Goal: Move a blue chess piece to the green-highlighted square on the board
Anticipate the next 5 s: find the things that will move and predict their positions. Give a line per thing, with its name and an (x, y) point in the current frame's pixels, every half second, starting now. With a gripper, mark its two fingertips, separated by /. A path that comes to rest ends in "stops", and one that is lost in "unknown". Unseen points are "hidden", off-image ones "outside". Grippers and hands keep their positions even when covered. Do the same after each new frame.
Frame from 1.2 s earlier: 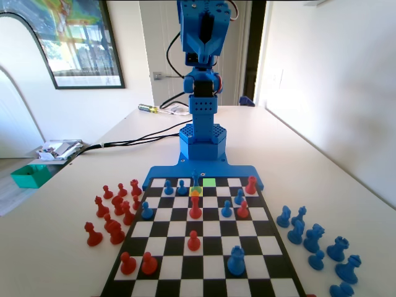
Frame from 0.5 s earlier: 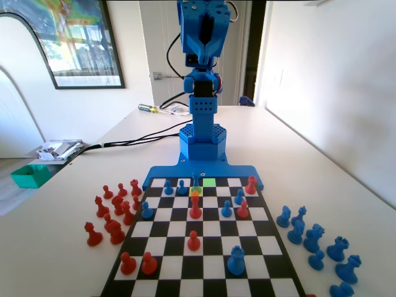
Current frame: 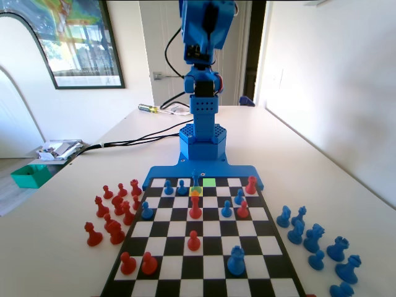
blue chess king: (196, 183) (196, 183) (196, 183) (196, 183) (196, 183) (196, 183) (196, 183) (196, 183) (196, 183) (197, 180) (202, 174)
gripper: (204, 63)/(209, 64) (207, 68)/(209, 69) (182, 113)/(182, 113) (180, 151)/(184, 149) (181, 174)/(191, 169) (194, 184)/(203, 179) (196, 190)/(204, 185) (194, 193)/(203, 188) (194, 196)/(200, 192) (195, 193)/(197, 192) (202, 186)/(204, 184)

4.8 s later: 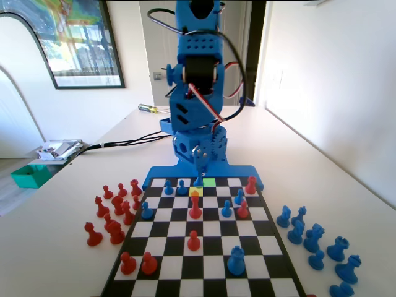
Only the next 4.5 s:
blue chess king: (199, 175) (207, 172) stops
gripper: (198, 189)/(200, 187) (206, 184)/(208, 183) (210, 185)/(212, 184) (211, 187)/(214, 184) (209, 185)/(214, 181) (207, 173)/(212, 170) (202, 137)/(202, 137) (187, 85)/(187, 85) (187, 68)/(187, 68) (195, 79)/(195, 79)

